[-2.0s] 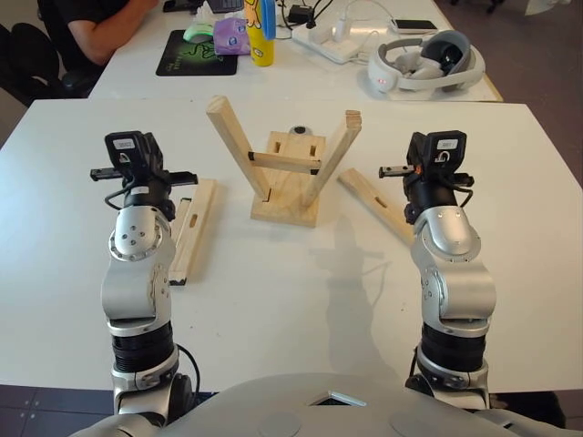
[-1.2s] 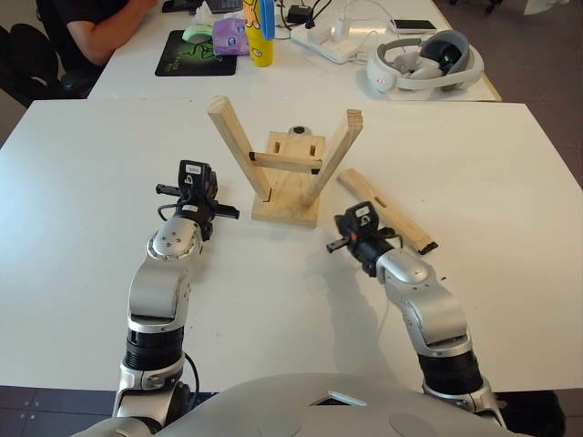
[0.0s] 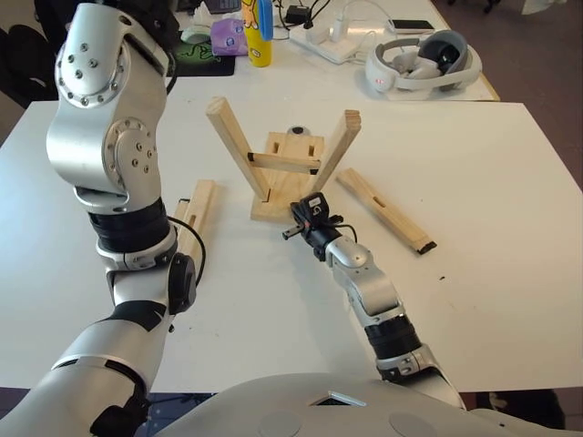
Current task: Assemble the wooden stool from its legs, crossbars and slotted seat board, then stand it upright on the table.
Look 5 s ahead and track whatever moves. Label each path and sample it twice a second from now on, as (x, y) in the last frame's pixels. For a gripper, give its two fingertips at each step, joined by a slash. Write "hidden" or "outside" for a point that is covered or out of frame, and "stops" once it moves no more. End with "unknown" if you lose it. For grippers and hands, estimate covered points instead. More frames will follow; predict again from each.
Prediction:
left gripper: outside (240, 50)/(245, 53) (250, 149)/(253, 152) (259, 226)/(261, 229) (263, 215)/(266, 218) (267, 206)/(271, 208) (268, 204)/(272, 206) (269, 202)/(273, 205) (272, 203)/(276, 206) (268, 222)/(271, 225) (262, 222)/(265, 226)
right gripper: (291, 206)/(294, 203) (285, 204)/(289, 201) (287, 204)/(291, 201) (288, 204)/(292, 202) (286, 207)/(290, 204) (294, 188)/(298, 185) (341, 83)/(347, 82) (380, 13)/(387, 13) (384, 77)/(389, 75) (356, 142)/(359, 137) (316, 171)/(319, 166)

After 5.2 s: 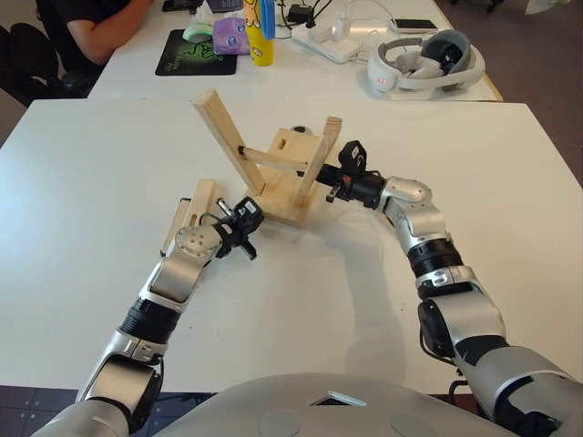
wooden seat board with two legs: (278, 166) (271, 162) (263, 165) (249, 175) (248, 176) (241, 175) (230, 173) (232, 172) (234, 171) (233, 172) (243, 174)
slotted wooden leg: (387, 210) (391, 212) (395, 216) (395, 222) stops
left gripper: (261, 214)/(263, 218) (248, 197)/(251, 200) (72, 14)/(79, 14) (142, 99)/(148, 100) (221, 223)/(224, 227) (241, 242)/(243, 246) (236, 224)/(239, 227) (241, 222)/(243, 226) (245, 221)/(248, 225) (244, 219)/(247, 223) (242, 217)/(245, 221)
right gripper: (303, 173)/(305, 168) (278, 177)/(280, 171) (270, 165)/(273, 160) (283, 139)/(285, 136) (344, 184)/(345, 180) (323, 188)/(325, 185) (304, 194)/(305, 191) (304, 195)/(305, 191) (304, 196)/(305, 192) (299, 203)/(300, 200) (284, 205)/(285, 202)

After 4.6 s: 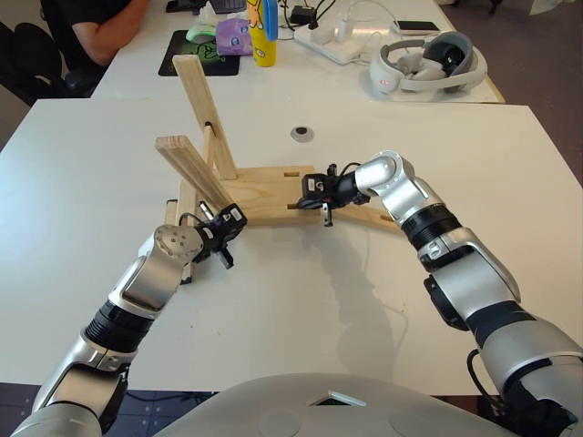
wooden seat board with two legs: (233, 173) (247, 174) (252, 174) (261, 179) (270, 182) (276, 184) stops
slotted wooden leg: (394, 222) (394, 222) (394, 222) (394, 222) (394, 222) (394, 222) (394, 223) (391, 225) (383, 227) (374, 227) (368, 227)
left gripper: (243, 218)/(246, 222) (242, 216)/(245, 220) (242, 215)/(245, 218) (237, 212)/(240, 215) (236, 212)/(239, 216) (240, 214)/(242, 218) (241, 215)/(243, 218) (232, 202)/(235, 206) (212, 191)/(214, 195) (186, 194)/(188, 198) (170, 200)/(171, 206)
right gripper: (297, 206)/(298, 202) (279, 205)/(280, 202) (301, 201)/(303, 197) (307, 228)/(309, 225) (330, 229)/(331, 225) (371, 208)/(372, 204) (411, 209)/(413, 205) (419, 230)/(420, 226) (404, 226)/(405, 222) (407, 201)/(409, 198) (409, 184)/(411, 180)

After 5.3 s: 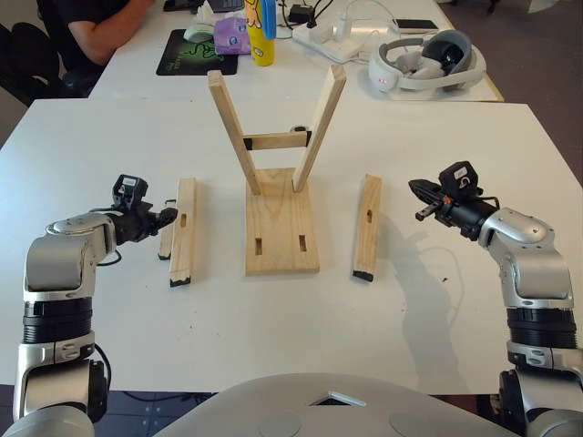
short wooden crossbar with black ends: (168, 229) (168, 229) (168, 229) (167, 229) (167, 229) (191, 155) (222, 64) (252, 16) (282, 32) (311, 48) (317, 64)
left gripper: (176, 208)/(177, 215) (173, 215)/(173, 222) (172, 222)/(172, 231) (173, 224)/(173, 233) (173, 226)/(173, 235) (197, 151)/(208, 157) (226, 57)/(252, 59) (254, 7)/(286, 11) (277, 24)/(305, 37) (301, 42)/(323, 63) (305, 55)/(327, 79)
right gripper: (408, 185)/(410, 181) (406, 188)/(408, 184) (404, 189)/(405, 186) (403, 185)/(406, 182) (403, 181)/(406, 177) (389, 120)/(399, 118) (373, 45)/(391, 44) (358, 0)/(380, 1) (346, 1)/(367, 2) (334, 2)/(354, 4) (327, 21)/(340, 25)

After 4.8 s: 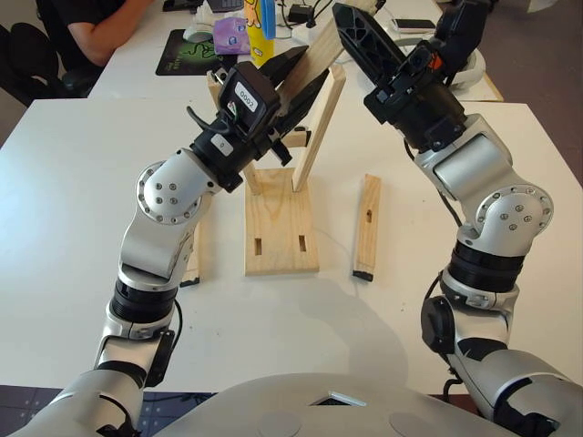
short wooden crossbar with black ends: (320, 53) (312, 82) (349, 144) (393, 182) (406, 188) (403, 192) (404, 196) (404, 199) (398, 198) (387, 193) (381, 193)
left gripper: (308, 46)/(329, 70) (302, 68)/(324, 93) (264, 31)/(323, 71) (248, 25)/(322, 68) (253, 37)/(326, 80) (259, 41)/(330, 85) (264, 43)/(333, 87) (269, 43)/(336, 89) (274, 42)/(340, 89) (279, 43)/(344, 90) (276, 39)/(345, 84)
right gripper: (334, 5)/(348, 8) (315, 46)/(328, 50) (349, 119)/(359, 122) (398, 164)/(407, 164) (415, 172)/(424, 171) (413, 177)/(422, 175) (414, 181)/(424, 179) (414, 184)/(423, 182) (405, 182)/(414, 181) (391, 176)/(401, 176) (383, 177)/(394, 177)

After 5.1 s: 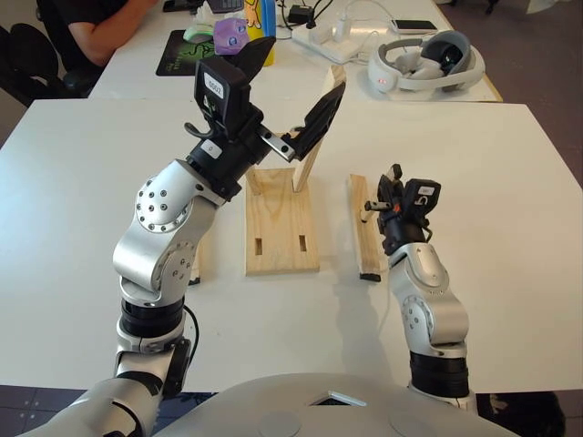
left gripper: (275, 37)/(345, 82) (275, 38)/(344, 84) (264, 38)/(336, 81) (254, 38)/(327, 79) (252, 40)/(327, 77) (253, 40)/(329, 76) (252, 40)/(328, 75) (251, 39)/(327, 75) (248, 39)/(323, 74) stops
right gripper: (382, 178)/(394, 178) (379, 179)/(393, 180) (390, 143)/(406, 143) (401, 107)/(419, 106) (392, 99)/(400, 97) (382, 107)/(387, 104) (396, 81)/(402, 79) (417, 45)/(423, 44) (390, 90)/(396, 89) (369, 128)/(374, 127) (412, 71)/(418, 69)

